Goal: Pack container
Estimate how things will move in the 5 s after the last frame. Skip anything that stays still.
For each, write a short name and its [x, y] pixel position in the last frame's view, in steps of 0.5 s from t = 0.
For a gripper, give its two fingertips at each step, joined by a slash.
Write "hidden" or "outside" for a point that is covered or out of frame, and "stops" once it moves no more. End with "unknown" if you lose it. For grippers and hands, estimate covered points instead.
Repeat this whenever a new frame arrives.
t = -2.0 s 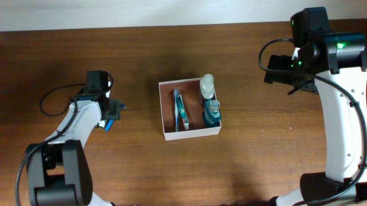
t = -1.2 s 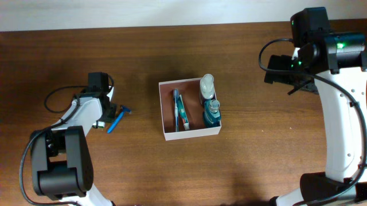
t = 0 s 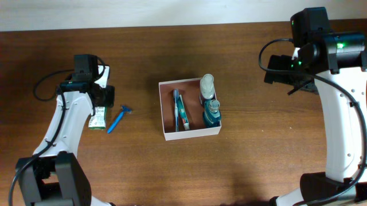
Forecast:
blue razor: [118, 119] [118, 119] [118, 119] [118, 119] [118, 119] [118, 119] [118, 119] [119, 120] [120, 121] [122, 118] [135, 104]
robot's left gripper: [97, 97]/[110, 98] [109, 110]/[120, 110] [115, 113]/[121, 114] [116, 113]/[121, 113] [116, 115]/[121, 115] [116, 113]/[121, 114] [117, 114]/[122, 115] [120, 117]/[125, 118] [121, 118]/[125, 119] [120, 115]/[122, 115] [128, 93]/[130, 93]

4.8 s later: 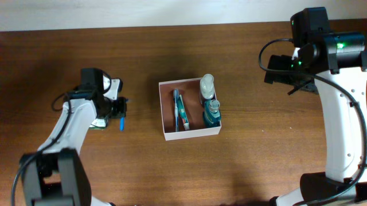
blue razor: [123, 113] [153, 90] [179, 100] [181, 106] [180, 110] [179, 111] stops
robot's left gripper: [124, 108]/[125, 108] [153, 86]/[154, 86] [180, 95]/[181, 96] [180, 102]/[182, 102] [178, 105]/[180, 105] [175, 105]/[183, 104] [160, 97]/[174, 98] [89, 104]/[111, 99] [69, 116]/[98, 106] [84, 120]/[110, 113] [87, 121]/[112, 115]

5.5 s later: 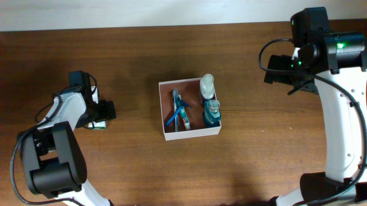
green and white soap packet: [97, 117] [99, 117] [100, 115] [99, 108] [123, 99] [155, 103] [180, 104] hidden hidden hidden [194, 110]
robot's left gripper: [89, 122]/[112, 116] [94, 122]/[109, 118] [96, 122]/[108, 119] [95, 111]/[108, 107] [120, 102]/[133, 100] [152, 105]/[165, 104] [175, 105]/[188, 106] [173, 104]/[187, 103] [174, 110]/[187, 109] [174, 114]/[187, 113] [173, 107]/[190, 106]

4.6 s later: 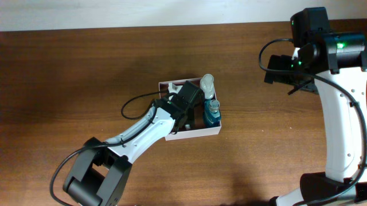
robot's left gripper: [174, 114]/[187, 113] [173, 105]/[189, 104] [171, 107]/[182, 106] [171, 127]/[171, 127] [174, 134]/[174, 134] stops

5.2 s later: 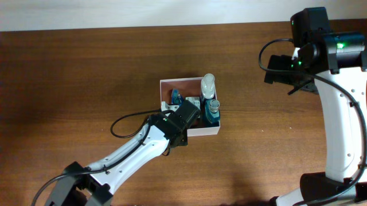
robot's left gripper: [170, 136]/[170, 136] [167, 136]/[167, 136] [126, 128]/[153, 119] [118, 128]/[145, 116] stops
robot's right gripper: [270, 78]/[305, 85] [270, 78]/[305, 85] [270, 78]/[305, 85] [270, 78]/[305, 85] [270, 78]/[305, 85] [272, 78]/[307, 85] [312, 103]/[356, 117] [353, 166]/outside [336, 187]/outside [307, 147]/[343, 156] [281, 122]/[311, 123]

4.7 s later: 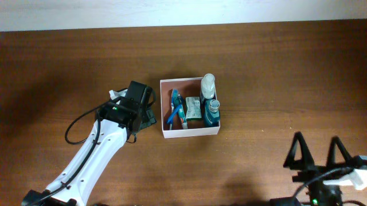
robot's left gripper: [118, 128]/[145, 116] [118, 128]/[145, 116] [118, 128]/[145, 116] [118, 128]/[145, 116] [118, 128]/[145, 116] [118, 128]/[145, 116] [118, 128]/[145, 116] [118, 128]/[145, 116] [103, 122]/[132, 107] [58, 164]/[84, 146] [54, 201]/[79, 180]
robot's right gripper: [295, 132]/[329, 137] [278, 118]/[307, 118] [269, 117]/[295, 117] [260, 121]/[288, 122] [256, 125]/[285, 124] stops

